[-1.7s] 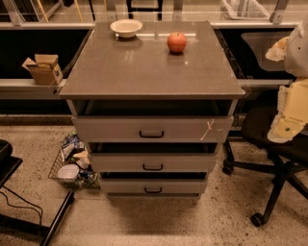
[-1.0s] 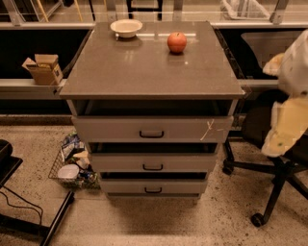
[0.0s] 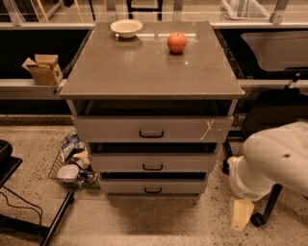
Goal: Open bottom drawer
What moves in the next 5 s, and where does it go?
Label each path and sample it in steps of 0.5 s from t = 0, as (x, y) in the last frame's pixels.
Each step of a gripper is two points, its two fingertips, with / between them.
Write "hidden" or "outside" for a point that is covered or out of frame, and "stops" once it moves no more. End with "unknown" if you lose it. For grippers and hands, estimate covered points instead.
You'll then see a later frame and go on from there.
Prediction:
robot gripper with yellow fingers: (230, 160)/(236, 228) (223, 170)/(231, 235) (217, 181)/(225, 242) (207, 189)/(214, 244) (192, 188)/(197, 235) (191, 185)/(193, 227) (190, 184)/(191, 225) (189, 184)/(190, 224) (186, 182)/(188, 220) (183, 180)/(187, 215) (182, 180)/(185, 210)

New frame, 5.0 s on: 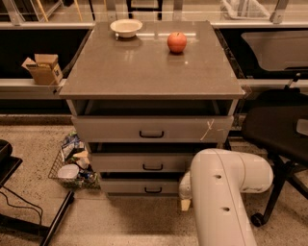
gray drawer with black handle: (153, 184) (153, 187) (153, 190) (153, 193) (153, 194) stops
robot gripper with yellow fingers: (182, 180)/(185, 210) (184, 186)/(186, 209) (185, 192)/(187, 207) (186, 197)/(188, 207) (187, 199)/(189, 210) (187, 200)/(189, 211) (187, 201)/(189, 213) (187, 202)/(189, 214) (187, 198)/(190, 219) (186, 193)/(190, 227) (188, 197)/(192, 235)

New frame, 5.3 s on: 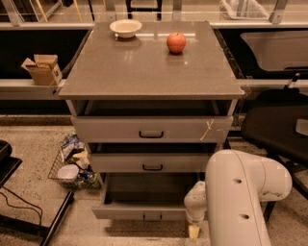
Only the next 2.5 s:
gray drawer with black handle: (153, 197) (152, 202) (153, 207) stops
robot gripper with yellow fingers: (189, 203)/(193, 240) (188, 210)/(192, 238) (188, 219)/(192, 234) (196, 240)/(201, 244) (201, 244)/(206, 244) (203, 244)/(209, 244)

